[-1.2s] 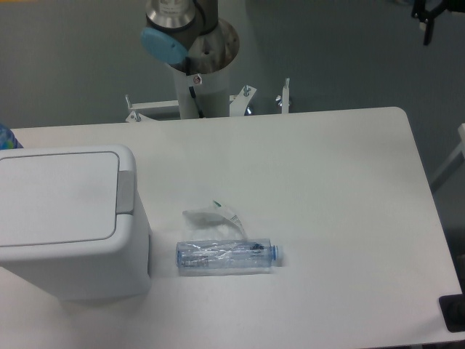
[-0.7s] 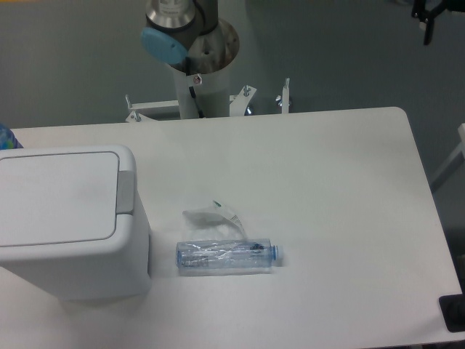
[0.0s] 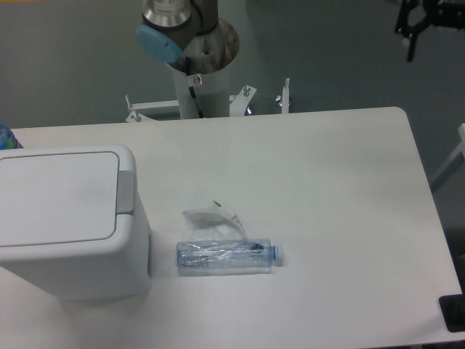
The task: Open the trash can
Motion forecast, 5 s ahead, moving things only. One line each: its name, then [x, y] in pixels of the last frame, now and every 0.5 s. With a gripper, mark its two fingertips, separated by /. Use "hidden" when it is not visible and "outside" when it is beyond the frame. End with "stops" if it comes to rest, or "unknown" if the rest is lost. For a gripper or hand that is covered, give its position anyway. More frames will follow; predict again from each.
gripper: outside/[411, 59] [442, 92]/[381, 91] [381, 110]/[323, 109] [328, 122]/[273, 118] [279, 147]/[228, 140] [239, 172]/[185, 165] [213, 191]/[158, 182] [200, 199]/[146, 190] [194, 200]/[141, 191] [185, 201]/[131, 191] [184, 203]/[131, 193]

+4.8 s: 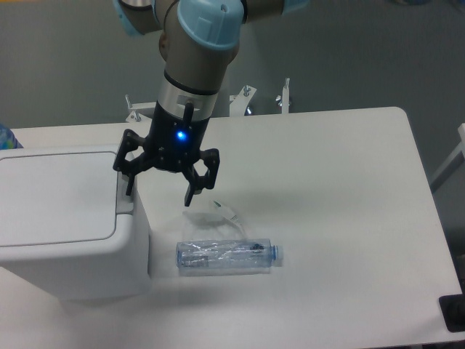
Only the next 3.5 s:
white trash can lid: [57, 198] [57, 198] [57, 198] [9, 191] [4, 190] stops
gripper: [185, 202]/[131, 192] [180, 204]/[127, 194] [181, 206]/[128, 196] [181, 207]/[129, 197] [190, 207]/[131, 195] [319, 174]/[255, 178] [382, 150]/[320, 151] [420, 132]/[358, 138]

